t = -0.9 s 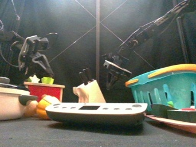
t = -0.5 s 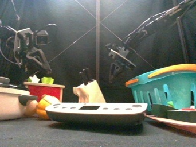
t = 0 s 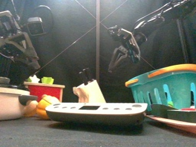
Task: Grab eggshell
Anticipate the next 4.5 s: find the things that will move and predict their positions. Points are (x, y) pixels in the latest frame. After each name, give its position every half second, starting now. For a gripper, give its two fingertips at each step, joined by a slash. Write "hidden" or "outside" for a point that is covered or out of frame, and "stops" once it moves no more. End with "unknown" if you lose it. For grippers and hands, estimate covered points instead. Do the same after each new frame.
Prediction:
cream pot with lid: (12, 101) (12, 101) (6, 101) (6, 101) (6, 101) (6, 101) (6, 101) (5, 101) stops
left gripper: (39, 68)/(36, 68) (9, 77)/(4, 77) outside (17, 58)/(13, 58) (21, 73)/(17, 71) (25, 87)/(21, 84) (29, 101)/(25, 97) (30, 103)/(26, 98) (31, 105)/(26, 100) (31, 106)/(26, 101)
right gripper: (110, 72)/(109, 71) (104, 65)/(102, 64) (94, 75)/(92, 74) (91, 76)/(89, 75) stops

